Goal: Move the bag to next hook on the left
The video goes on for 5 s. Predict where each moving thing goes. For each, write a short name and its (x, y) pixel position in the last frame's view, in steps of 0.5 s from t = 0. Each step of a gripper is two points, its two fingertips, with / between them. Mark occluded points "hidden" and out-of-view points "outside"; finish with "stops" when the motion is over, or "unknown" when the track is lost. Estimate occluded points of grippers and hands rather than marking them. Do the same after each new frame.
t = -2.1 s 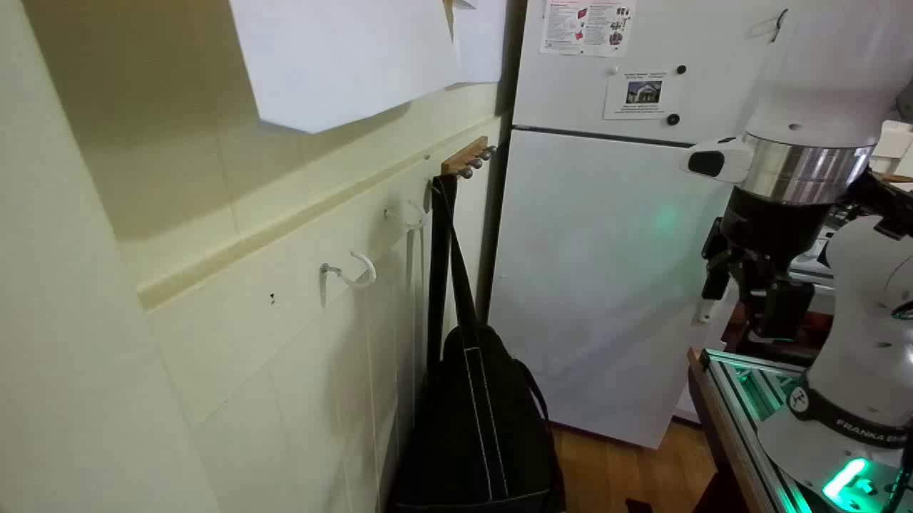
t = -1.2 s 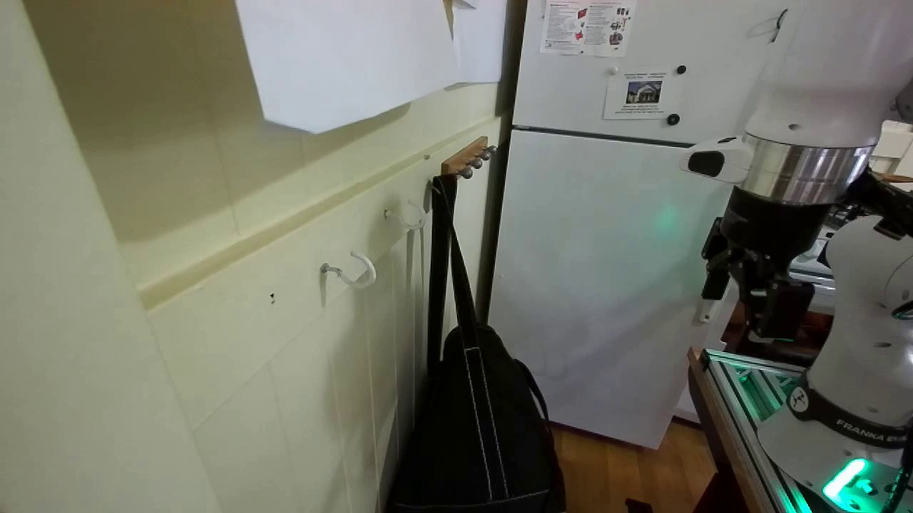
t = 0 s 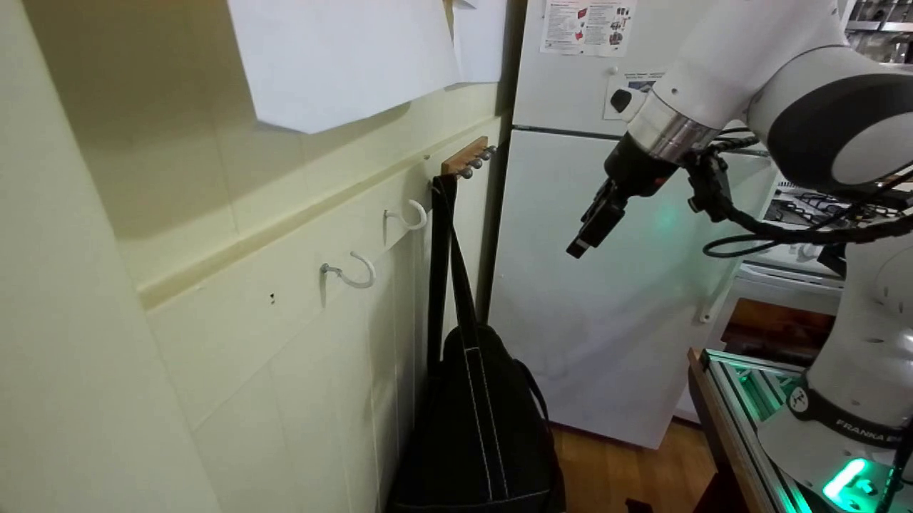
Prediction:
gripper: (584, 224)/(572, 254) (539, 214)/(520, 241) (505, 213)/(483, 237) (504, 212)/(482, 235) (499, 206)/(477, 230) (492, 205)/(470, 226) (492, 223)/(469, 243) (489, 234)/(465, 254) (482, 236)/(458, 255) (461, 242)/(452, 251) (452, 248)/(450, 249)

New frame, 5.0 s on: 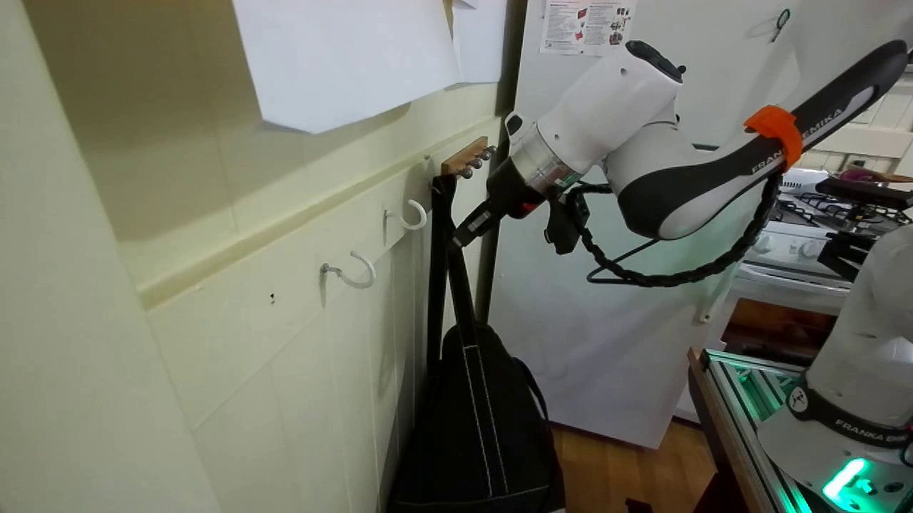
black tote bag: (474, 413) (473, 409) (472, 405) (473, 396) (472, 403) (475, 407) (478, 389) (484, 386) (491, 401) (499, 415) (482, 406)
gripper: (452, 248)/(450, 249) (454, 245)/(452, 246) (456, 227)/(455, 229) (460, 209)/(458, 212) (454, 221)/(453, 224) (470, 226)/(469, 230) (487, 192)/(486, 195) (493, 195)/(492, 198) (501, 220)/(500, 223) (501, 230)/(500, 233) (484, 226)/(482, 229)

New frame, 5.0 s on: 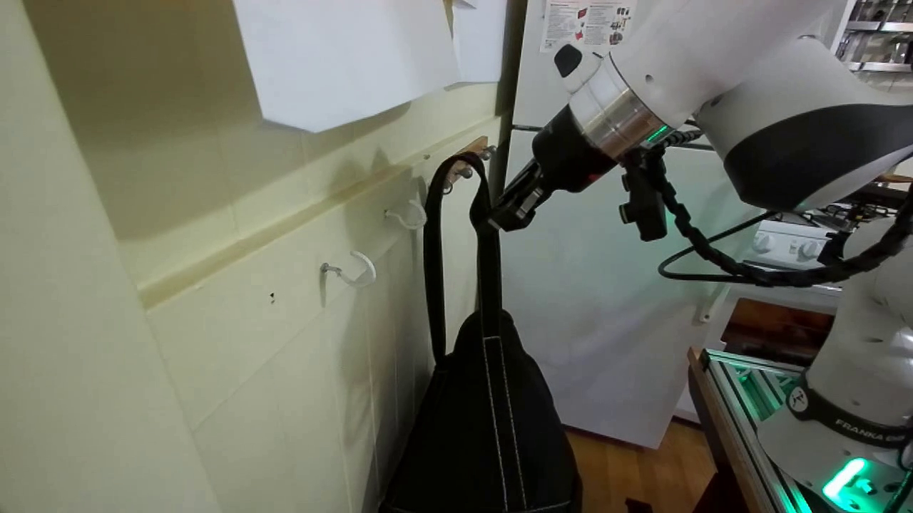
black tote bag: (482, 406) (473, 422) (459, 427) (453, 429) (447, 430) (443, 430) (442, 428) stops
gripper: (484, 226)/(482, 229) (466, 244)/(464, 247) (448, 252)/(446, 256) (431, 256)/(429, 260) (414, 266)/(412, 269) (399, 263)/(398, 267) (385, 260)/(383, 264) (381, 250)/(379, 254) (377, 258)/(375, 262) (376, 259)/(373, 263) (371, 278)/(369, 281)

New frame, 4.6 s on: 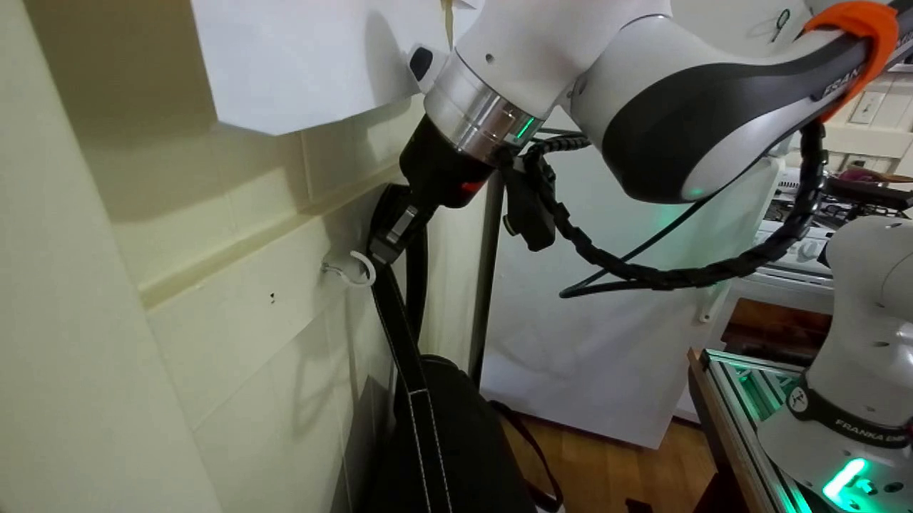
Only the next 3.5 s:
black tote bag: (438, 429) (436, 432) (434, 439) (440, 445) (445, 447) stops
gripper: (375, 262)/(373, 265) (370, 279)/(368, 282) (372, 282)/(370, 286) (388, 268)/(377, 294) (397, 257)/(382, 300) (429, 264)/(420, 309) (462, 254)/(459, 298) (495, 244)/(494, 281)

